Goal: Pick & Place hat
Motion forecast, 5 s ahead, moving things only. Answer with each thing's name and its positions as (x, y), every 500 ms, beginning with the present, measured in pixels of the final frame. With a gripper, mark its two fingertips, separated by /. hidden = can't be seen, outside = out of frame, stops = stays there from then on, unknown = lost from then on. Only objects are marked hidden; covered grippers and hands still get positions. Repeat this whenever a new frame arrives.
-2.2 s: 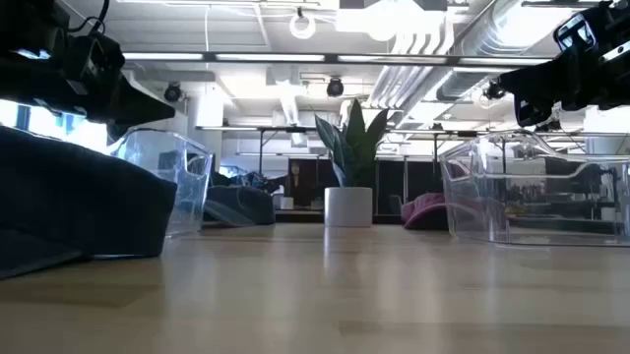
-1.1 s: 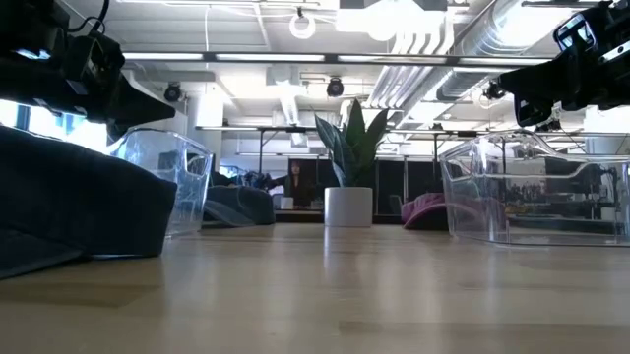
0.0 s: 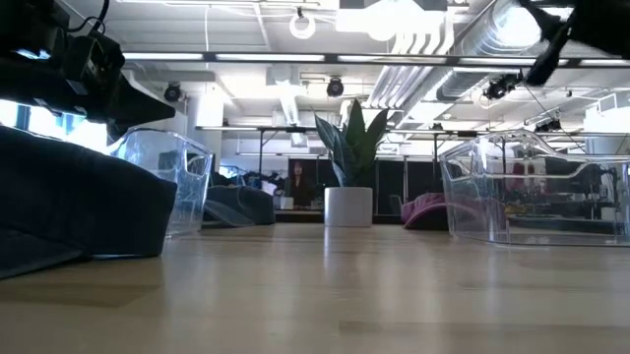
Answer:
pink baseball cap: hidden hidden hidden hidden hidden hidden (620, 77) (537, 143) (537, 226) stops
robot's right gripper: outside outside outside outside outside outside outside (455, 106)/(455, 106) (436, 50)/(429, 85) (379, 91)/(341, 131) (461, 234)/(395, 243)

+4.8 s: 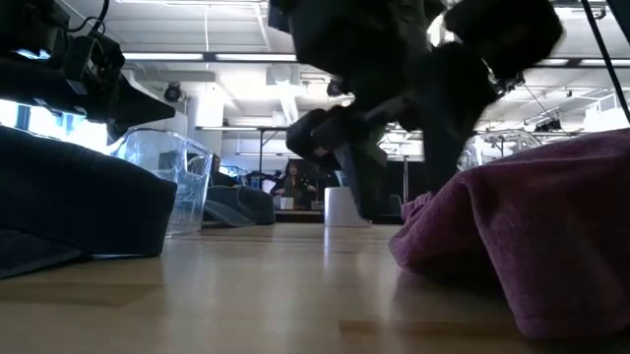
pink baseball cap: (537, 226) (534, 227) (463, 182) (409, 193) (354, 205) (368, 206) (381, 208) (392, 210) (327, 199) (372, 211) (368, 211)
robot's right gripper: (440, 194)/(376, 214) (458, 278)/(415, 279) (397, 108)/(395, 110) (336, 43)/(336, 43) (394, 180)/(389, 181) (340, 95)/(328, 114) (268, 152)/(249, 157) (284, 202)/(276, 202) (301, 145)/(300, 146) (300, 146)/(299, 152) (369, 191)/(347, 194)

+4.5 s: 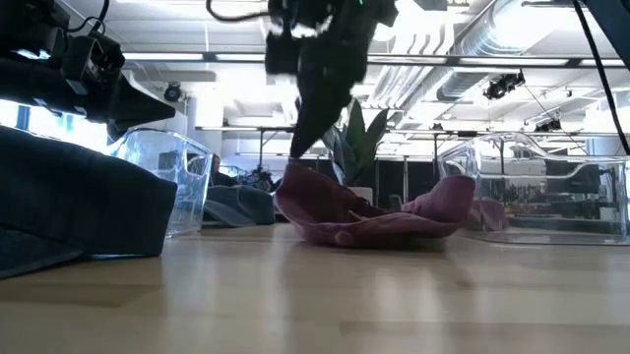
pink baseball cap: (372, 211) (368, 211) (365, 211) (346, 118) (495, 44) (546, 88) (553, 117) (559, 146) (566, 175) stops
robot's right gripper: (300, 146)/(299, 152) (369, 191)/(347, 194) (363, 244)/(362, 241) (336, 37)/(337, 38) outside (502, 43)/(502, 43) (513, 112)/(513, 112) (567, 144)/(583, 149) outside/(627, 74) outside (605, 76)/(605, 80)

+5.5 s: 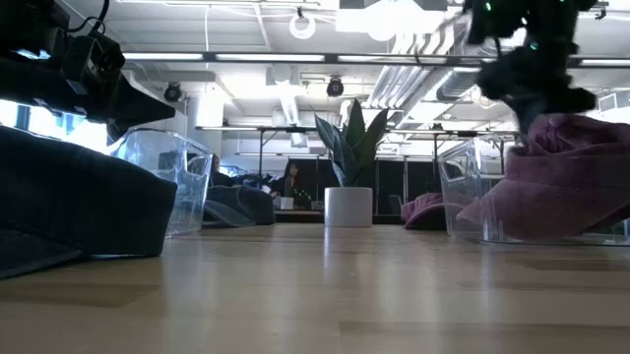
pink baseball cap: (563, 180) (573, 192) (573, 192) (561, 160) (567, 164) (571, 169) (571, 169) (566, 179) (562, 186) stops
robot's right gripper: (532, 152)/(532, 152) (553, 115)/(554, 116) (582, 129)/(607, 136) (524, 88)/(528, 93) (549, 108)/(554, 112) (542, 112)/(545, 115) (555, 73)/(562, 86) outside outside (522, 87)/(522, 87) (584, 170)/(584, 170)

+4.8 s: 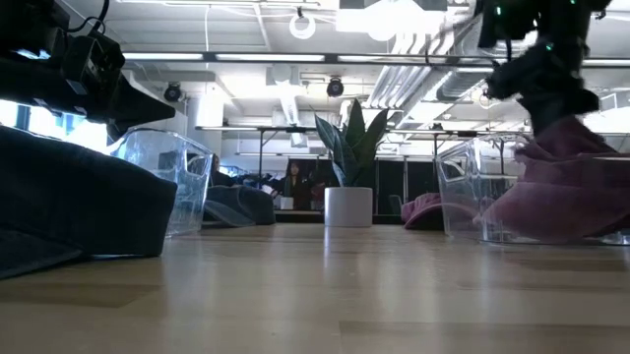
pink baseball cap: (561, 186) (567, 194) (572, 200) stops
dark blue baseball cap: (236, 206) (236, 206) (236, 206) (236, 206) (236, 206) (236, 206) (236, 206) (236, 206) (236, 206) (236, 206) (234, 150)
robot's left gripper: (174, 116)/(174, 116) (174, 116)/(174, 116) (174, 116)/(174, 116) (174, 116)/(174, 116) (175, 113)/(175, 113) (176, 42)/(176, 42) (208, 87)/(208, 86) (193, 159)/(208, 158) (205, 193)/(216, 195) (216, 215)/(218, 215) (230, 139)/(230, 139)
robot's right gripper: (542, 151)/(542, 151) (533, 139)/(533, 140) (587, 176)/(587, 176) (479, 94)/(479, 94) (350, 24)/(353, 41) outside/(333, 12) (331, 1)/(332, 20) outside outside outside outside

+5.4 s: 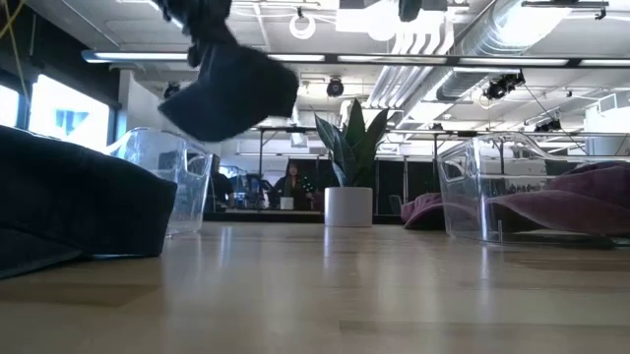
dark blue baseball cap: (232, 93) (267, 53) (288, 30) (298, 18) (304, 12) (300, 12) (306, 12) (325, 20) (345, 28) (332, 93) (319, 159)
robot's left gripper: (244, 48)/(244, 48) outside outside outside outside outside outside outside outside outside (323, 129)/(323, 129)
robot's right gripper: outside outside/(353, 1) outside outside outside outside outside outside outside (356, 45)/(356, 45) (357, 143)/(357, 142)

